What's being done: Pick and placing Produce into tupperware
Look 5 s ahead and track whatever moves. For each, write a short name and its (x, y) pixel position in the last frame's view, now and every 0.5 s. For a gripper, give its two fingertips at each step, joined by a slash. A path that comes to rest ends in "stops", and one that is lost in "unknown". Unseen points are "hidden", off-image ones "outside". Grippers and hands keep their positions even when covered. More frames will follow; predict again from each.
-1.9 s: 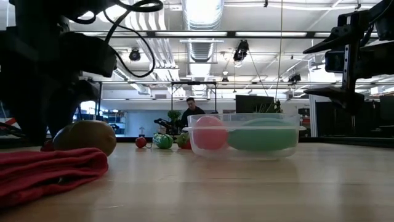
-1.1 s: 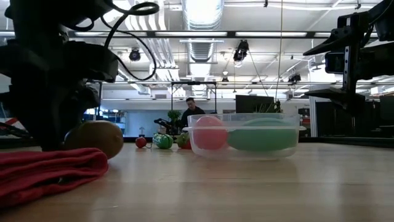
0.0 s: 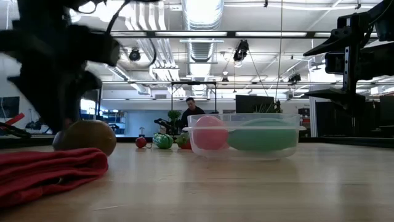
small dark red fruit: (68, 125) (193, 65) (245, 112) hidden hidden hidden hidden hidden hidden hidden hidden
brown kiwi: (85, 140) (94, 141) (86, 140) (92, 141) (87, 140) stops
robot's left gripper: (68, 133)/(61, 133) (200, 70)/(201, 67) (241, 107)/(249, 104) (189, 75)/(194, 66) (141, 47)/(139, 34) (105, 51)/(91, 40) (108, 59)/(96, 49) (112, 59)/(100, 49) (99, 86)/(84, 82) (99, 105)/(86, 103) (102, 110)/(81, 110)

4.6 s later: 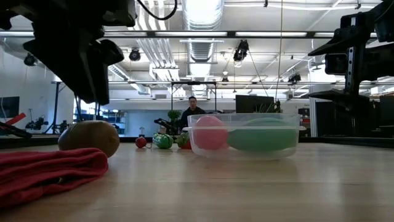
brown kiwi: (89, 141) (89, 141) (89, 141) (91, 141) (98, 141) (162, 80) (235, 75) (236, 89) (235, 97) hidden hidden
robot's left gripper: (104, 103)/(92, 101) (103, 111)/(79, 110) (100, 127)/(65, 128) (111, 140)/(86, 146) (111, 151)/(89, 158) (151, 101)/(143, 96) (239, 86)/(247, 75) (238, 110)/(245, 103) (236, 104)/(249, 97) (233, 108)/(250, 98) (191, 96)/(198, 87)

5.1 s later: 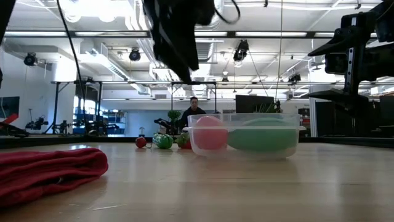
robot's left gripper: (189, 83)/(196, 73) (163, 69)/(169, 62) (154, 71)/(158, 66) (153, 71)/(158, 66) (143, 72)/(145, 66) (139, 45)/(141, 30) (106, 69)/(108, 54) (97, 74)/(97, 58) (99, 73)/(100, 56) (99, 79)/(101, 64) (99, 80)/(100, 65)
robot's right gripper: (307, 58)/(308, 95) (310, 8)/(296, 47) outside outside (274, 25)/(284, 47) (259, 34)/(274, 45) (229, 59)/(247, 70) (217, 105)/(237, 112) (210, 121)/(229, 126) (204, 127)/(223, 131) (203, 140)/(220, 143)

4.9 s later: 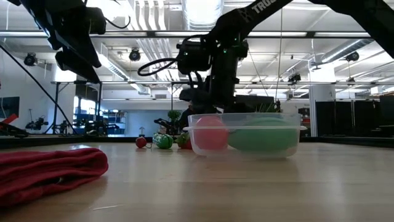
small pale pink fruit: hidden hidden hidden hidden (215, 115) (224, 108) hidden hidden hidden hidden hidden
robot's right gripper: (204, 140)/(222, 143) (205, 141)/(219, 143) (202, 142)/(215, 144) (205, 145)/(216, 147) (201, 135)/(209, 137) (226, 93)/(231, 99) (217, 110)/(226, 117) (203, 110)/(204, 109) (196, 135)/(195, 131) (195, 148)/(194, 143) (194, 146)/(194, 143)

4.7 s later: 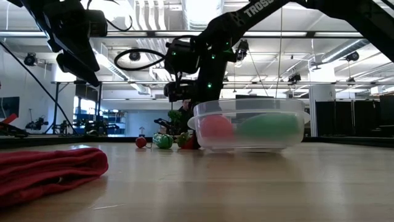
large red strawberry: (190, 142) (195, 136) (228, 123) (268, 107) (275, 125) (281, 138) stops
clear plastic tupperware: (249, 125) (245, 133) stops
large green oblong produce: (268, 128) (262, 133) (257, 134) (252, 134) stops
robot's right gripper: (195, 148)/(194, 144) (191, 141)/(192, 138) (224, 94)/(224, 98) (267, 110)/(264, 115) (256, 114)/(251, 118) (185, 97)/(192, 103) (171, 131)/(181, 132) (184, 138)/(195, 138) (176, 139)/(190, 140) (180, 142)/(194, 143) (183, 143)/(194, 144)

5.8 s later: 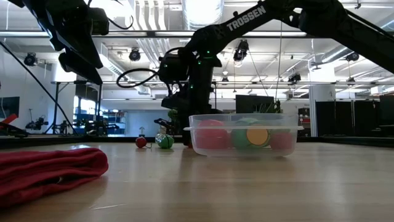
leafy red strawberry: (191, 140) (214, 76) (256, 76) (277, 131) (276, 135) stops
robot's left gripper: (101, 82)/(102, 67) (101, 82)/(102, 67) (101, 82)/(102, 67) (103, 86)/(104, 71) (107, 87)/(107, 69) (110, 51)/(107, 23) (105, 33)/(99, 1) (99, 35)/(93, 4) (98, 39)/(92, 9) (98, 41)/(93, 11) (99, 44)/(94, 15)
robot's right gripper: (186, 144)/(194, 145) (206, 76)/(211, 83) (256, 70)/(257, 79) (260, 94)/(260, 106) (226, 83)/(231, 93) (183, 98)/(196, 106) (161, 120)/(177, 122) (157, 133)/(171, 134) (163, 146)/(175, 145) (169, 141)/(175, 140) (179, 124)/(183, 124)

